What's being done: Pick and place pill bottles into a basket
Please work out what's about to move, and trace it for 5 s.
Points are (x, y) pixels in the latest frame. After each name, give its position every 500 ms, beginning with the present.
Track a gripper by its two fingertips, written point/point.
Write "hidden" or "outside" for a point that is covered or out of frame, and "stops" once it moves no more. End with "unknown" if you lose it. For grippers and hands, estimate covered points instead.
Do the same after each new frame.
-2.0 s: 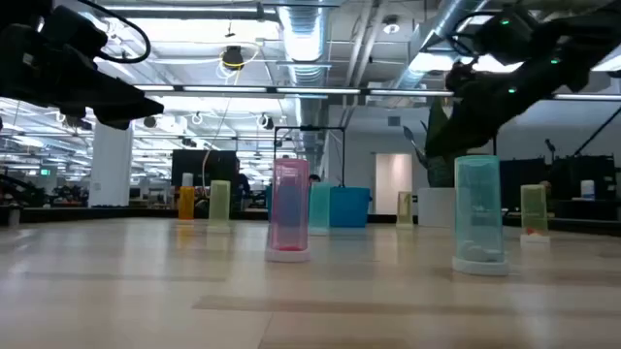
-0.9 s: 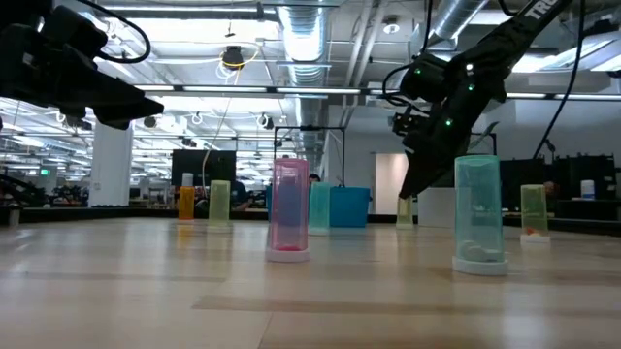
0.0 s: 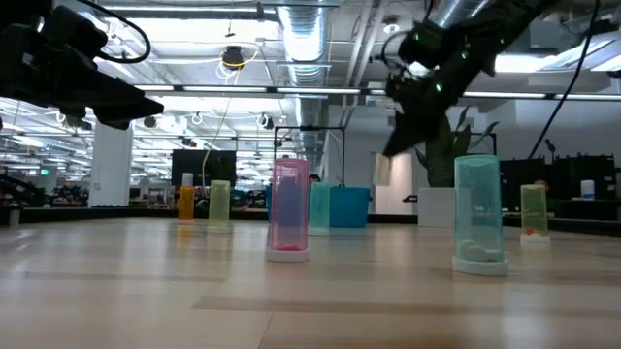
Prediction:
pale yellow pill bottle: (383, 170) (349, 170) (339, 187) hidden hidden hidden hidden hidden hidden hidden hidden
yellow bottle with orange pills: (534, 213) (534, 213) (534, 213) (534, 213) (534, 213) (534, 213) (534, 213) (534, 213) (534, 213) (534, 213) (521, 206)
robot's right gripper: (381, 154)/(384, 155) (344, 144)/(346, 145) (335, 180)/(338, 180) (333, 182)/(336, 183) (333, 188)/(339, 190) (347, 95)/(348, 104) (474, 47)/(464, 63) (549, 132)/(529, 144) (564, 180)/(536, 185) (533, 204)/(512, 205) (539, 207)/(525, 207)

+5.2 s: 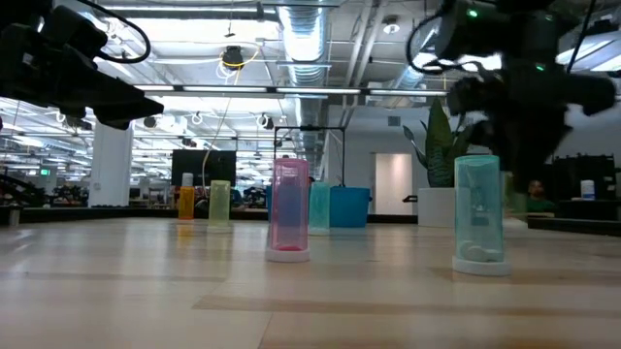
yellow bottle with orange pills: (512, 201) (390, 140) (349, 160) hidden hidden hidden hidden hidden hidden hidden hidden
robot's right gripper: (515, 192)/(506, 193) (384, 123)/(382, 124) (349, 162)/(348, 163) (351, 188)/(350, 189) (351, 188)/(351, 190) (331, 103)/(331, 112) (389, 22)/(373, 41) (449, 1)/(422, 32) outside/(458, 47) (546, 128)/(479, 156) (480, 143)/(437, 165)

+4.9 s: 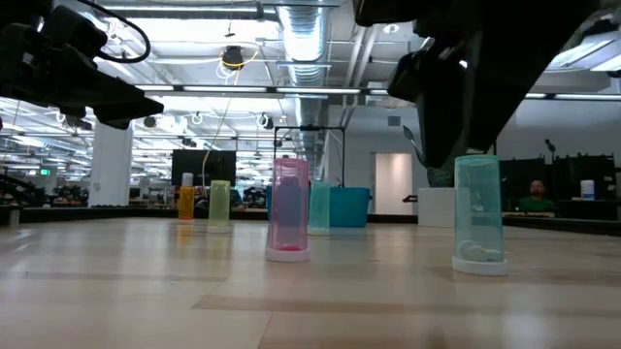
teal bottle with white pills: (478, 215) (478, 215) (450, 201) (378, 139) (321, 108) (327, 133) (334, 159) hidden hidden hidden hidden
robot's right gripper: (480, 144)/(437, 165) (492, 164)/(448, 183) (453, 171)/(442, 178) (363, 99)/(360, 108) (319, 89)/(321, 95) (328, 116)/(331, 119) (331, 145)/(333, 147) (333, 166)/(335, 168) (335, 187)/(337, 188) (338, 188)/(342, 190) (323, 150)/(326, 155)

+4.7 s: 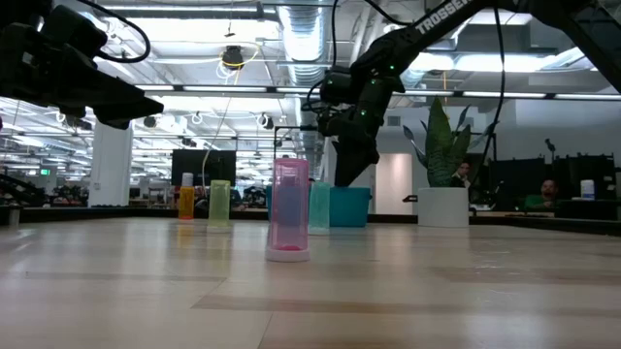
teal pill bottle: (319, 208) (319, 208) (319, 208) (318, 208) (318, 208) (317, 207) (317, 207) (311, 184) (299, 135) (303, 163) hidden
robot's right gripper: (334, 186)/(339, 189) (333, 118)/(330, 125) (327, 90)/(313, 104) (317, 120)/(313, 133) (321, 176)/(318, 184) (316, 179)/(317, 185) (313, 204)/(314, 209) (315, 195)/(315, 196) (289, 110)/(291, 113) (304, 154)/(307, 156) (308, 188)/(310, 189)

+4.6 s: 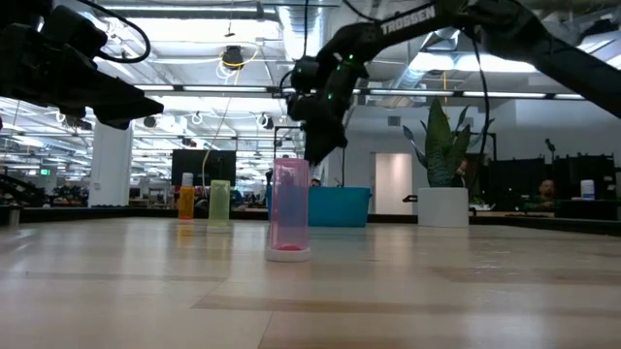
pink pill bottle: (289, 210) (289, 210) (289, 210) (289, 210) (289, 210) (289, 210) (289, 210) (289, 210) (289, 210) (287, 196) (281, 161)
robot's right gripper: (305, 166)/(307, 168) (308, 187)/(311, 189) (314, 187)/(319, 191) (313, 178)/(318, 183) (306, 46)/(308, 59) outside (318, 23)/(300, 70) (259, 73)/(252, 116) (294, 133)/(281, 157) (327, 174)/(308, 192) (301, 172)/(291, 187)

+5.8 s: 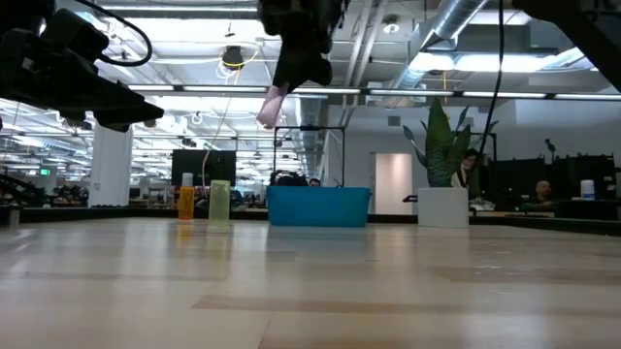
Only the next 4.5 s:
pink pill bottle: (273, 105) (300, 141) (298, 177) hidden hidden hidden hidden hidden hidden hidden
robot's right gripper: (276, 86)/(278, 92) (298, 120)/(302, 123) (299, 167)/(301, 169) (299, 177)/(302, 179) (299, 184)/(301, 186) (304, 186)/(308, 188) (299, 163)/(304, 167) outside outside outside

